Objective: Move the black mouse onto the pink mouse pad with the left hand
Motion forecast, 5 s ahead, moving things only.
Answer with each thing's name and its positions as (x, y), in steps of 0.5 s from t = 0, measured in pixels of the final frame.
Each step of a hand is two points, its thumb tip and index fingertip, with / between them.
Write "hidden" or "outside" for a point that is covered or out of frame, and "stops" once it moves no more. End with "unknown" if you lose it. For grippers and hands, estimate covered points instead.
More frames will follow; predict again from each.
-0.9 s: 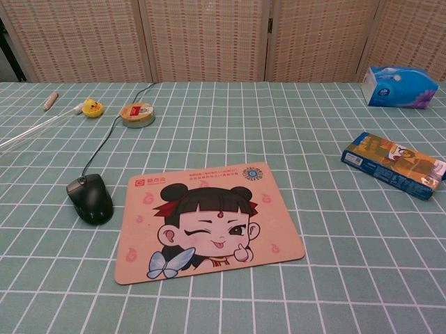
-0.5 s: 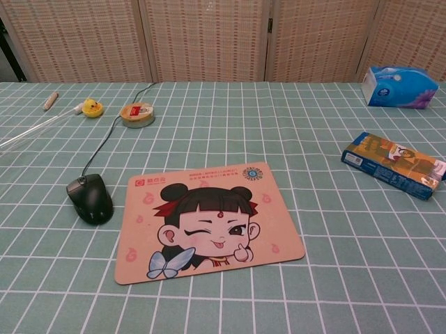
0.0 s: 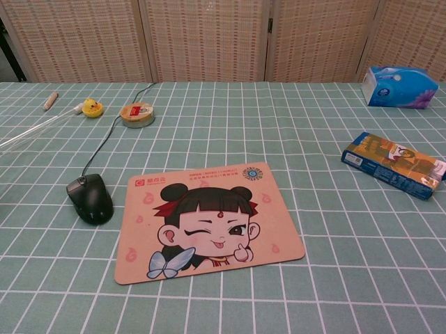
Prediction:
black wired mouse: (91, 199) (91, 199) (91, 199) (91, 199) (91, 199) (90, 199) (95, 197) (135, 203) (175, 215) (192, 215) (196, 212)
round yellow tin: (137, 115) (137, 115) (137, 115) (137, 115) (137, 115) (137, 115) (137, 115) (156, 115) (168, 115) stops
left robot hand: outside (0, 191)/(37, 150) (19, 207)/(69, 170) (43, 213)/(98, 181) (68, 210)/(117, 180) (76, 211)/(119, 187) (81, 210)/(116, 190) (120, 217)/(155, 196) (161, 228)/(197, 206) (172, 226)/(219, 199) (142, 209)/(198, 174)

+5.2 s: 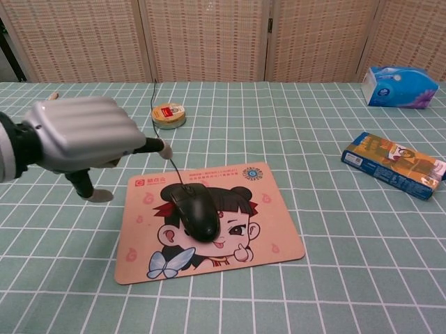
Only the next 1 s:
left robot hand: (112, 197)/(167, 157) (0, 174)/(40, 132) outside

